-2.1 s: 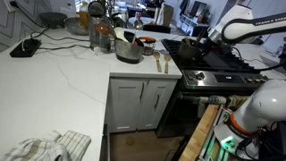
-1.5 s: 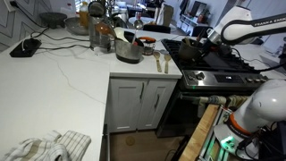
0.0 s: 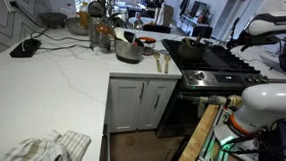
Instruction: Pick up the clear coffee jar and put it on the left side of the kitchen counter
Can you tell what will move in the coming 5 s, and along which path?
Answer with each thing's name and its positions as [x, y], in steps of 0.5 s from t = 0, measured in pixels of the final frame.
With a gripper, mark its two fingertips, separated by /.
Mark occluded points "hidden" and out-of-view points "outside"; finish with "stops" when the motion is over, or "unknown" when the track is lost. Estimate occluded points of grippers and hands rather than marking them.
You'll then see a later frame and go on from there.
gripper: [240, 51]/[227, 52] [241, 50]/[227, 51] [236, 46]/[223, 45] [228, 46]/[218, 42] [218, 43]/[209, 38] [212, 45]/[203, 40] [211, 47]/[203, 42] [209, 47]/[204, 45] [208, 47]/[206, 46] [212, 45]/[209, 44] [219, 42]/[215, 41]

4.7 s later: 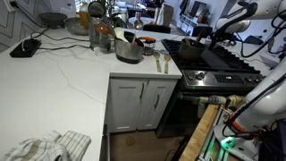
clear glass coffee jar with black handle: [204, 45] [209, 40] [215, 35] [219, 30] [219, 30] [207, 19] [194, 6] [171, 3] [157, 1] [151, 3] [135, 17]
gripper: [215, 43]/[212, 42] [222, 41]/[219, 41] [228, 37]/[224, 37] [230, 31]/[226, 31] [229, 31]/[226, 31] [219, 17]/[216, 17] outside outside outside outside [148, 18]/[148, 18]

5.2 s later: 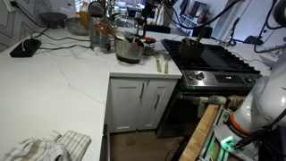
clear glass coffee jar with black handle: [126, 25] [121, 35] [118, 38] [110, 44] [104, 51] [105, 55] [104, 57] stops
gripper: [141, 25]/[140, 25] [132, 33]/[131, 33] [132, 33]/[131, 33] [123, 41]/[122, 41] [115, 48]/[113, 49] [116, 52]/[114, 54] [115, 55]/[113, 57] [113, 55]/[111, 56] [112, 54]/[109, 57] [114, 50]/[107, 56] [118, 46]/[109, 50]

